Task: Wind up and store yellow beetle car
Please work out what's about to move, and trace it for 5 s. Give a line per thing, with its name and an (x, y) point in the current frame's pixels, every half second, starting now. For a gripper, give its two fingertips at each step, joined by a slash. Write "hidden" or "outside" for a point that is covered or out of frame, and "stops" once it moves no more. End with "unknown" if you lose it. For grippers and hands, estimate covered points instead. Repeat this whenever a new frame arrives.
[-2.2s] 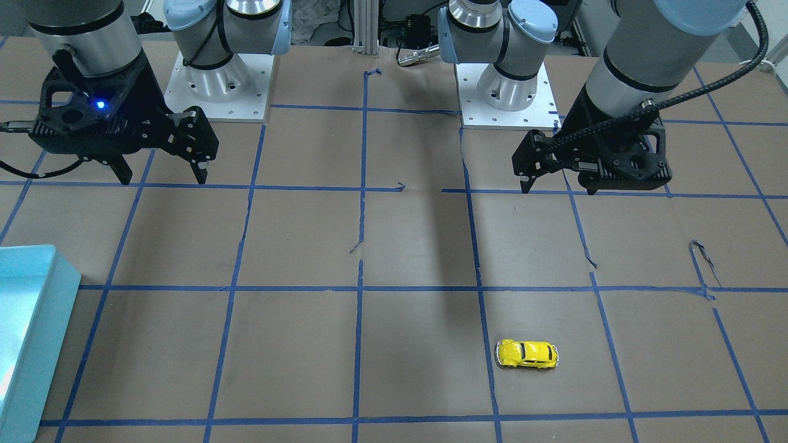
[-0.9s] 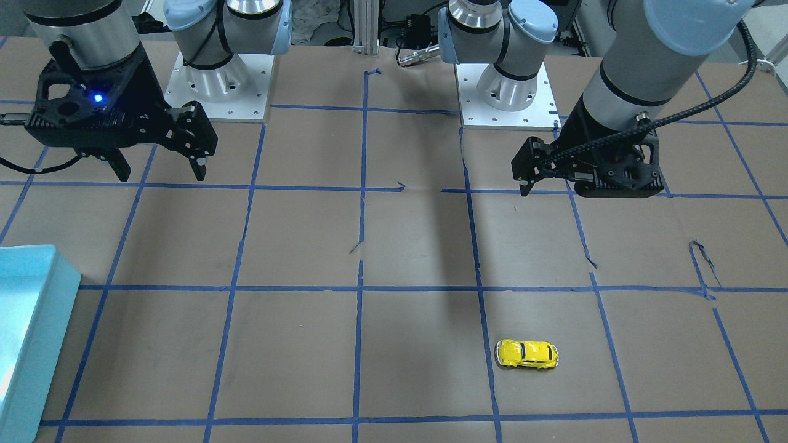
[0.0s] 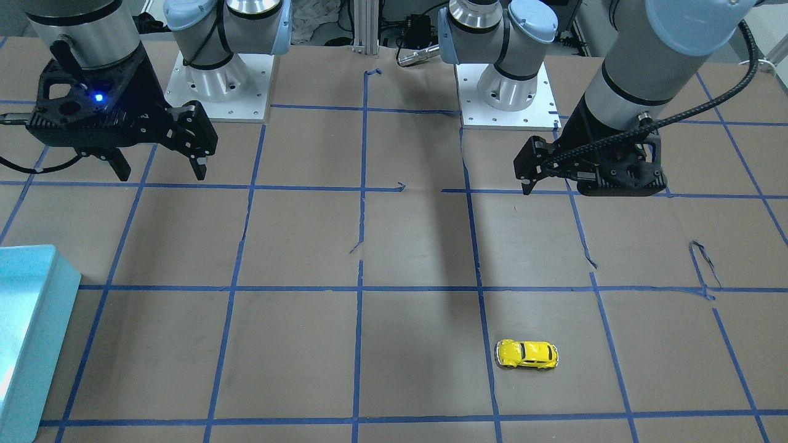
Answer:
yellow beetle toy car: (527, 354) (527, 354) (527, 354) (527, 354) (527, 354) (527, 354) (527, 354) (527, 354) (529, 354) (509, 354) (473, 356)
robot's left gripper: (582, 195)/(525, 194) (584, 194)/(526, 194) (582, 202)/(526, 203) (578, 230)/(534, 252) (570, 259)/(550, 297) (548, 292)/(543, 336) (539, 322)/(538, 369) (533, 326)/(532, 371) (530, 338)/(530, 366) (521, 350)/(524, 373) (464, 346)/(468, 369)

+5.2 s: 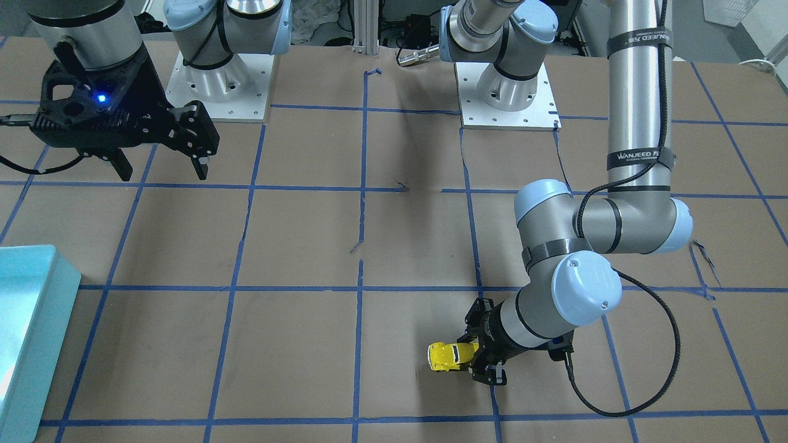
yellow beetle toy car: (458, 357) (468, 358) (482, 358) (506, 360) (530, 361) (556, 361) (577, 360) (563, 358) (528, 356) (390, 350) (263, 346)
robot's left gripper: (460, 345)/(463, 368) (468, 347)/(469, 370) (480, 349)/(482, 371) (509, 353)/(512, 376) (530, 353)/(532, 376) (555, 353)/(557, 376) (587, 352)/(589, 374) (609, 350)/(612, 373) (611, 338)/(619, 385) (608, 333)/(614, 382) (616, 313)/(600, 355)

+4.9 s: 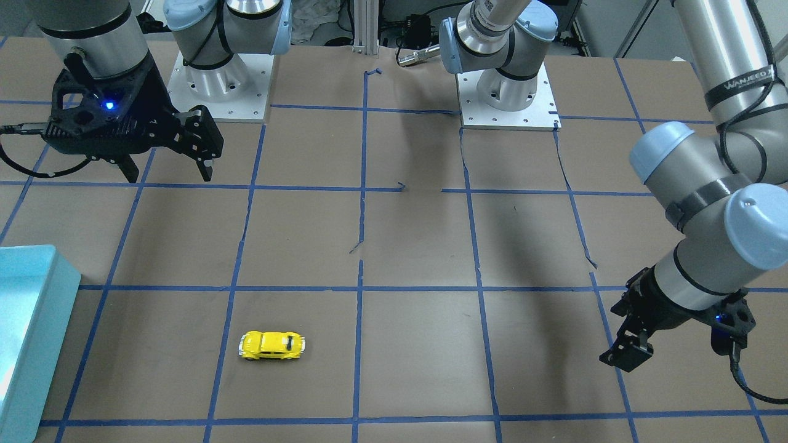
yellow beetle toy car: (272, 346) (209, 344) (162, 343) (162, 343) (162, 343) (162, 343) (162, 343) (152, 338) (133, 334) (85, 338) (36, 343)
robot's left gripper: (612, 317)/(602, 362) (653, 264)/(605, 286) (651, 235)/(593, 250) (616, 227)/(561, 238) (576, 205)/(519, 208) (566, 199)/(510, 198) (575, 195)/(518, 194) stops
robot's right gripper: (207, 176)/(139, 178) (205, 174)/(137, 176) (212, 183)/(146, 202) (175, 244)/(121, 283) (159, 291)/(132, 342) (167, 313)/(153, 363) (171, 315)/(158, 359) (161, 325)/(154, 347) (128, 316)/(116, 340) (4, 302)/outside outside

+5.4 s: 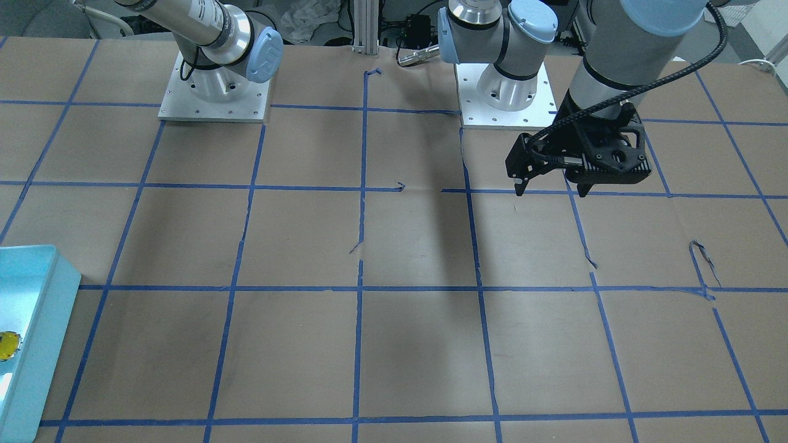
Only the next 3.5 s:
robot's right gripper: outside outside outside (44, 269)/outside (157, 258)/(93, 294) (200, 233)/(132, 234) (202, 228)/(141, 220) (193, 221)/(126, 218)

